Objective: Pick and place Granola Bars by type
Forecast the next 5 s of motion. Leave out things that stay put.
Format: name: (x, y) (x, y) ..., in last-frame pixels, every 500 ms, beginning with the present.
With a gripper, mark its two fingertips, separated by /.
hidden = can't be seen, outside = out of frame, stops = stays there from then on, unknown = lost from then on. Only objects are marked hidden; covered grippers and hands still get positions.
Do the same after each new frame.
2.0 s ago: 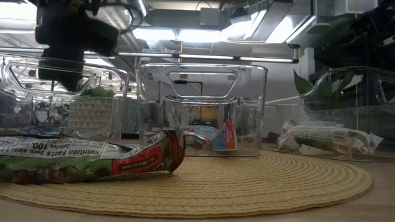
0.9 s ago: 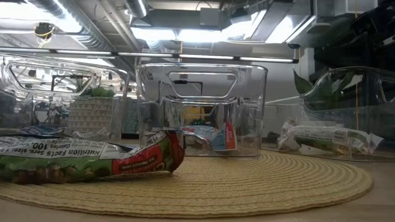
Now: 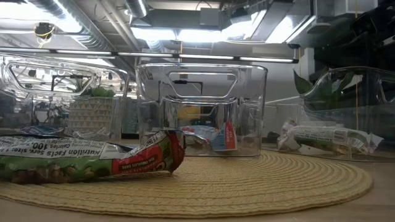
green and red granola bar: (83, 158) (83, 158) (83, 158) (83, 158) (82, 157) (77, 155) (74, 155) (82, 116) hidden hidden hidden
robot's left gripper: outside outside (124, 12)/outside (125, 85)/(121, 62) (107, 156)/(104, 158) (108, 166)/(111, 175) (99, 177)/(100, 184) (107, 154)/(107, 154) outside outside outside

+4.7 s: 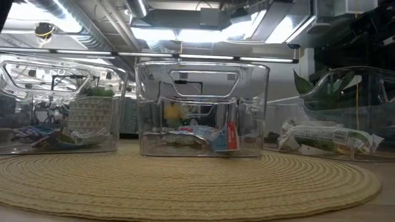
green and red granola bar: hidden hidden hidden (208, 49) (190, 92) (187, 118) (186, 131) stops
robot's left gripper: outside outside (239, 19)/(239, 18) (221, 57)/(221, 57) (201, 104)/(201, 104) (200, 131)/(199, 130) (199, 124)/(195, 121) (191, 30)/(187, 18) (110, 7)/outside (104, 26)/(100, 20) (106, 63)/(103, 60)

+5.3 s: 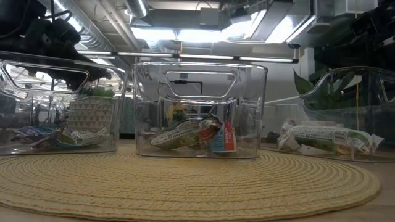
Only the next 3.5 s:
robot's left gripper: (108, 73)/(106, 70) (111, 55)/(109, 54) (102, 54)/(99, 52) stops

